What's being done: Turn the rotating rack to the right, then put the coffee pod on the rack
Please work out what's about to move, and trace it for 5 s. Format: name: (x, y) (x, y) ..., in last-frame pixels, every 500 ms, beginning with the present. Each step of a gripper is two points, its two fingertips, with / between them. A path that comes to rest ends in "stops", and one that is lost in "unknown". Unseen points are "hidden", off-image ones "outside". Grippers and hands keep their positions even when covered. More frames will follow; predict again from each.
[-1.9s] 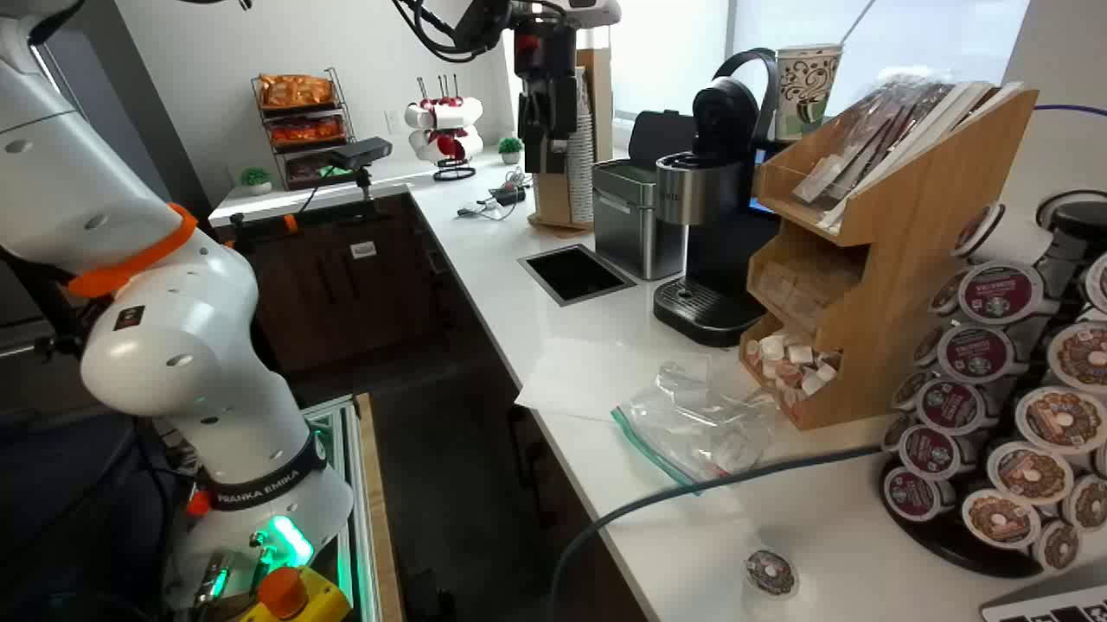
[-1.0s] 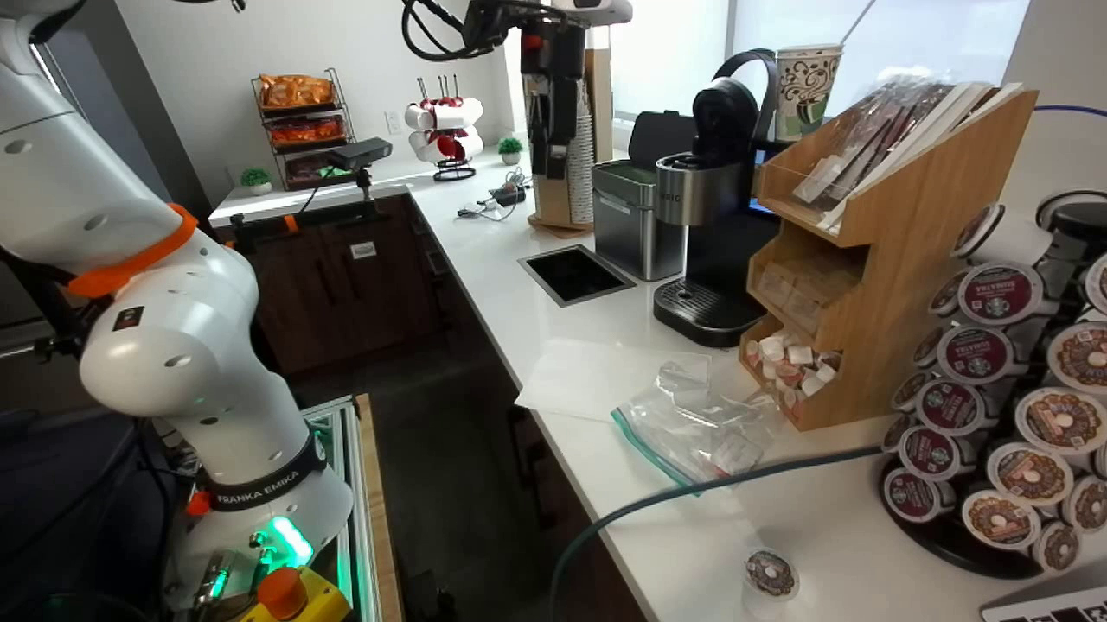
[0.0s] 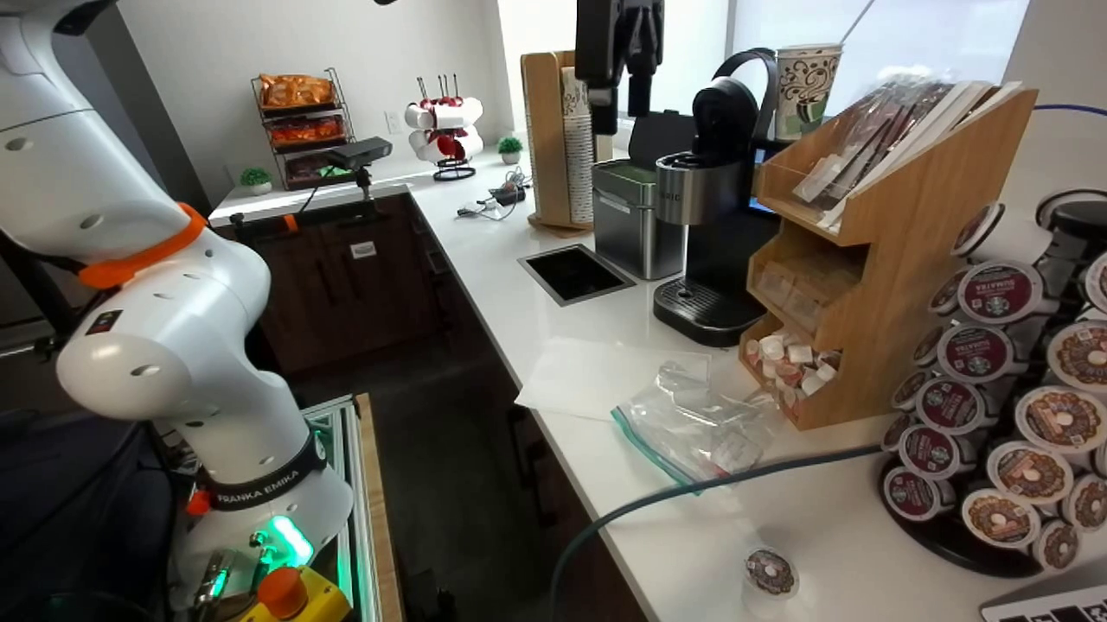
gripper: (606, 136)/(636, 119) (649, 110)/(682, 99) (755, 97)/(781, 76) (944, 136)/(957, 82) (962, 167)/(978, 98) (959, 177)/(974, 107) (981, 189)/(983, 118) (989, 220)/(976, 151) (994, 229)/(972, 159) (988, 227)/(965, 156) (975, 223)/(957, 151)

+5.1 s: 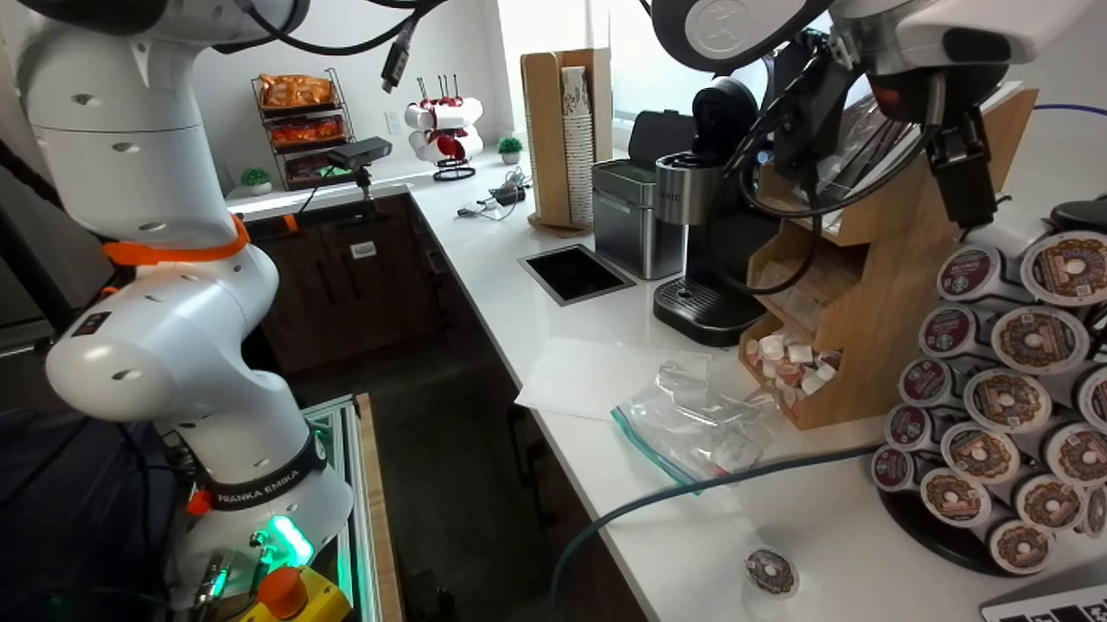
gripper: (975, 222)/(957, 150) (986, 219)/(978, 144) (994, 225)/(997, 148) (999, 213)/(1016, 133) (1010, 217)/(1040, 132) (1014, 211)/(1057, 122) (1033, 177)/(1085, 80) (1036, 120)/(1082, 17) (973, 124)/(988, 38) (940, 174)/(929, 97) (923, 216)/(896, 143)

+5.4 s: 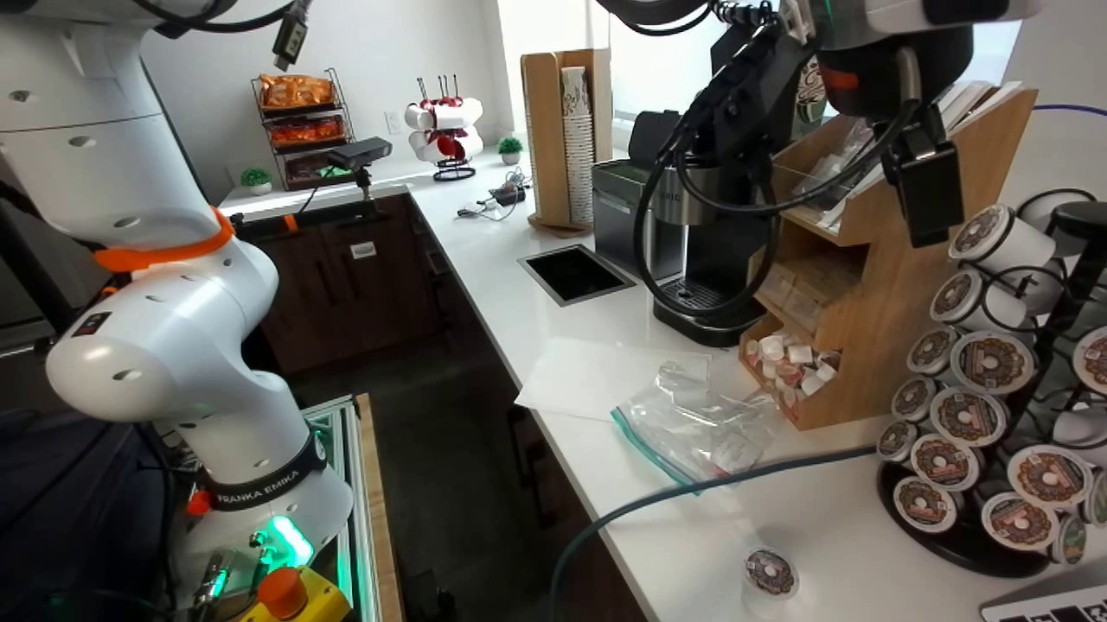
gripper: (928, 239)/(898, 166) (838, 304)/(815, 231) (771, 361)/(751, 289) (770, 363)/(751, 291) (736, 447)/(712, 367) (733, 519)/(692, 434) (741, 556)/(696, 470) (743, 555)/(697, 470) (754, 593)/(707, 503) (766, 616)/(718, 524) (773, 620)/(725, 533)

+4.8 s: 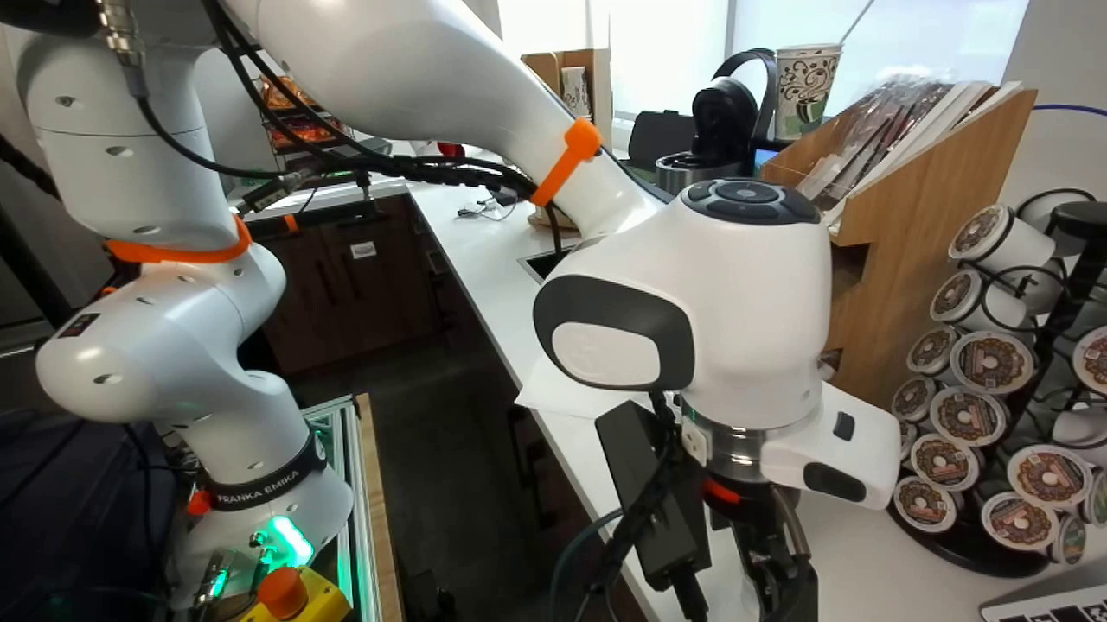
white coffee pod with brown lid: (768, 584) (768, 584) (768, 584) (768, 584) (770, 585) (792, 574) (827, 543) (859, 479) (903, 407) (932, 339) (959, 289)
gripper: (771, 620)/(722, 529) (765, 612)/(733, 553) outside/(734, 543) outside/(744, 541) (788, 616)/(755, 565) (802, 617)/(767, 564) (846, 578)/(801, 525) (878, 501)/(827, 457) (929, 420)/(870, 387) (952, 341)/(892, 316) (987, 296)/(922, 273)

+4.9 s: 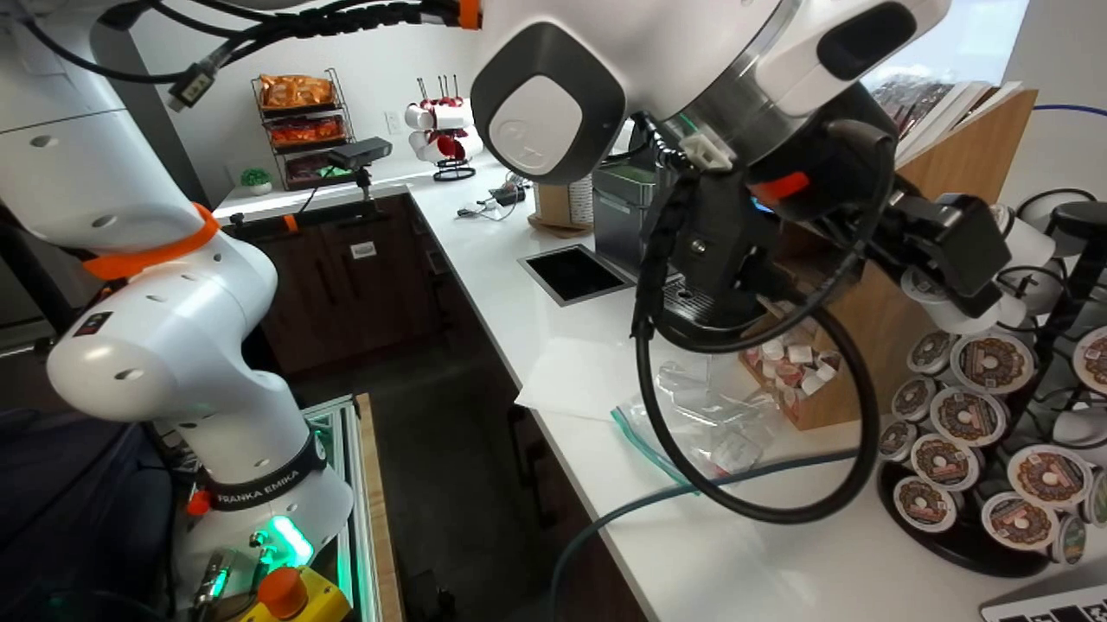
white coffee pod with brown lid: (953, 294) (975, 277) (996, 285) (1003, 294) (1008, 299) (1012, 299) (1014, 298) (1014, 297) (1002, 292) stops
gripper: (978, 305)/(915, 281) (1005, 284)/(936, 263) (1025, 294)/(954, 271) (1033, 302)/(961, 278) (1047, 317)/(972, 291) (1059, 310)/(981, 285) (1044, 306)/(969, 282) (1045, 306)/(970, 281) (1039, 315)/(966, 291) (1038, 316)/(966, 293) (1047, 330)/(935, 292)

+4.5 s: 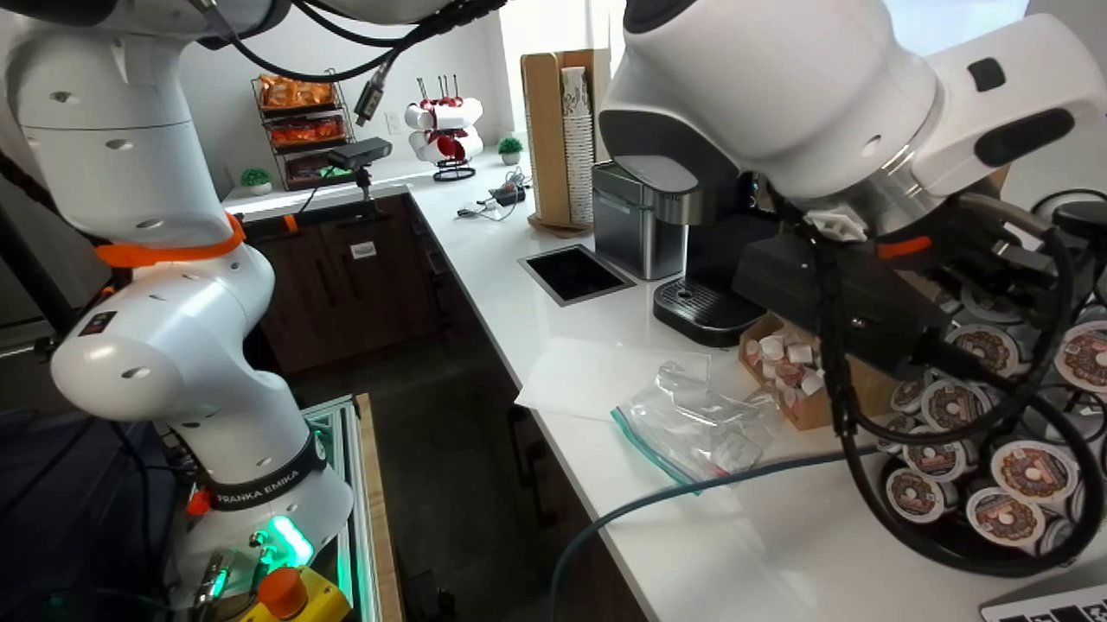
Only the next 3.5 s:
gripper: (1038, 316)/(966, 293) (1048, 331)/(932, 292) (1039, 336)/(921, 293) (1009, 348)/(899, 300) (987, 344)/(883, 295) (965, 357)/(871, 301) (952, 344)/(861, 288) (925, 328)/(840, 276)

